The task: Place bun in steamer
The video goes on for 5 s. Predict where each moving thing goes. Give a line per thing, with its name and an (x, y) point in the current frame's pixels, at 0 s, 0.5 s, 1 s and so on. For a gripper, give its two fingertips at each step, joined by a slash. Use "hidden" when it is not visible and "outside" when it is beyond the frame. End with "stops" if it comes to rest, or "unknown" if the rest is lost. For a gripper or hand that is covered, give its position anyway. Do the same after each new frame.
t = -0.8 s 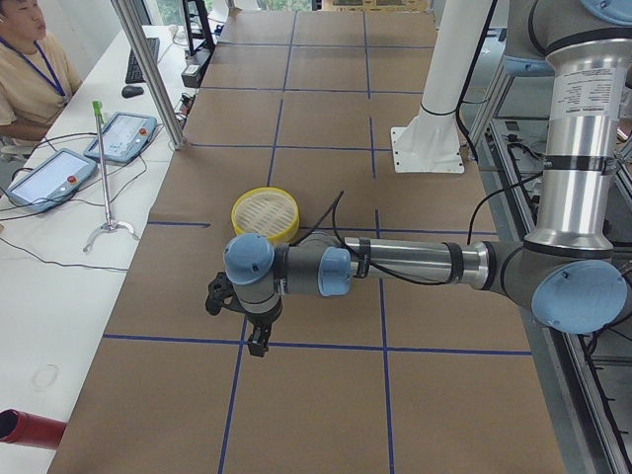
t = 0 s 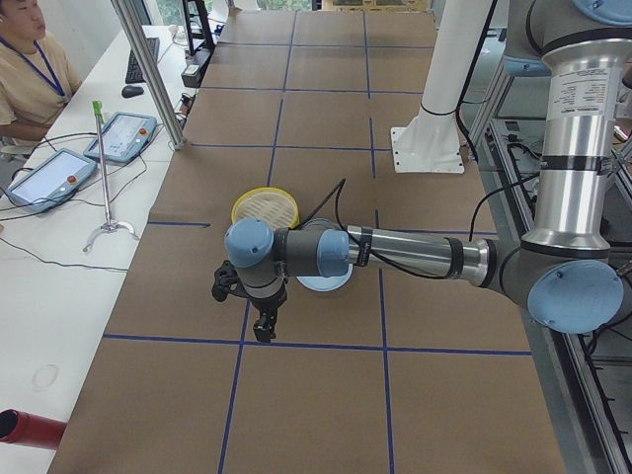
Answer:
pale round bun: hidden hidden hidden (328, 264) (328, 264) (328, 264) (328, 264) (328, 263) (328, 262) (325, 254) (313, 235)
black robot gripper: (263, 342)/(270, 337) (274, 317)/(280, 312) (285, 293)/(290, 286) (297, 269)/(300, 261) (311, 270)/(315, 261) (317, 272)/(321, 262) (321, 273)/(324, 263) (323, 271)/(326, 262) (323, 268)/(326, 260) (322, 259)/(325, 252) (310, 241)/(313, 234)

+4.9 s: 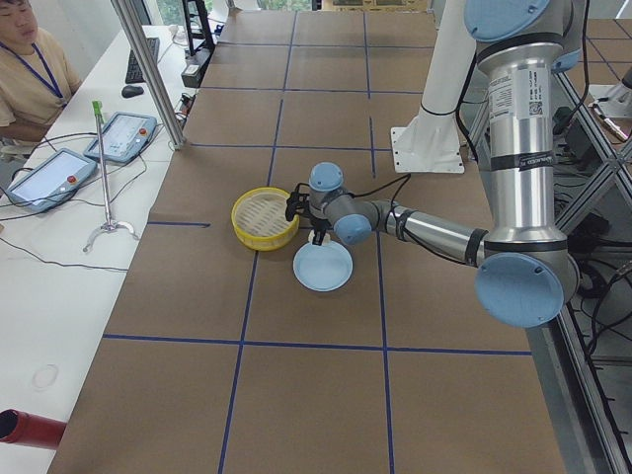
pale round bun: (320, 238) (292, 225) (266, 212) (270, 213) hidden hidden hidden hidden hidden (272, 213) (272, 213)
black robot gripper: (317, 244)/(320, 237) (290, 231)/(292, 224) (264, 218)/(265, 211) (269, 219)/(270, 211) (265, 222)/(266, 214) (256, 227)/(258, 218) (247, 232)/(250, 222) (245, 266)/(249, 256) (247, 320)/(252, 310) (254, 356)/(259, 345) (270, 359)/(272, 348)

